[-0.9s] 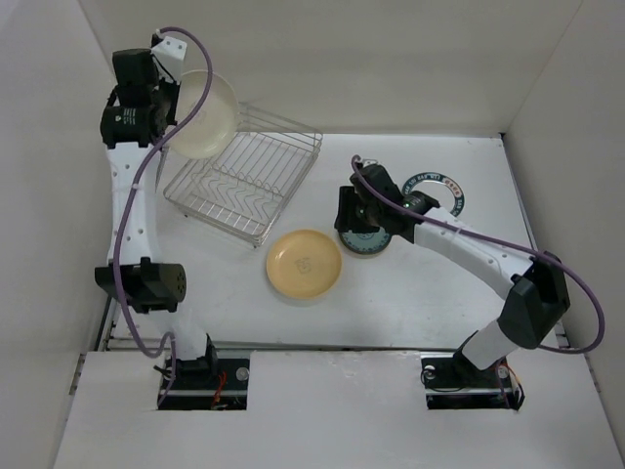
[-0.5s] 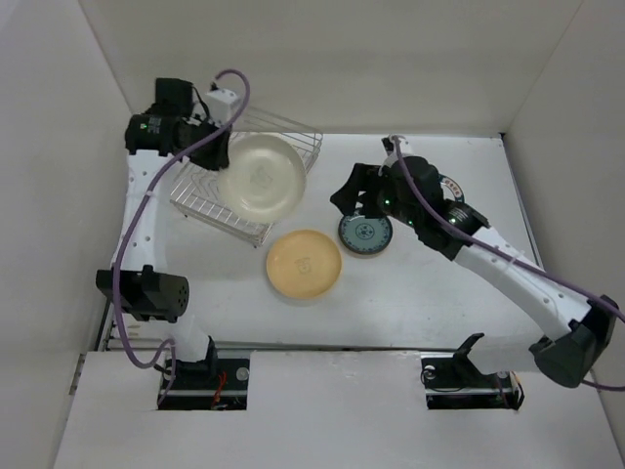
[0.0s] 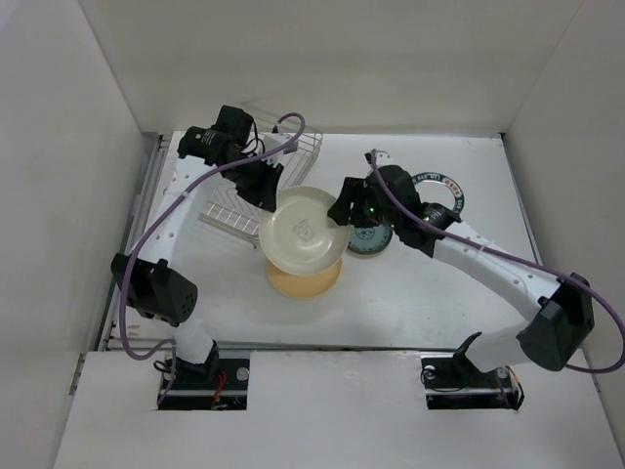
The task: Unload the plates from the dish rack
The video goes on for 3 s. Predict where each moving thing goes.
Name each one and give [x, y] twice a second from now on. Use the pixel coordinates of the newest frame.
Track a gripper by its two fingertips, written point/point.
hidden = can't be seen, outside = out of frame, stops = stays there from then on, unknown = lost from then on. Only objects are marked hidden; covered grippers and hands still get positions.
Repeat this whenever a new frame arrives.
cream plate: [304, 231] [308, 239] [310, 256] [307, 261] stops
robot's left gripper: [273, 208]/[275, 209] [257, 203]/[278, 216] [239, 195]/[267, 212] [235, 193]/[263, 210] [232, 190]/[261, 208] [231, 189]/[260, 207] [198, 171]/[237, 186]
robot's right gripper: [330, 211]/[347, 211] [341, 227]/[341, 227] [344, 248]/[344, 248] [331, 247]/[339, 247] [333, 253]/[338, 253] [330, 255]/[335, 254] [345, 206]/[375, 210]

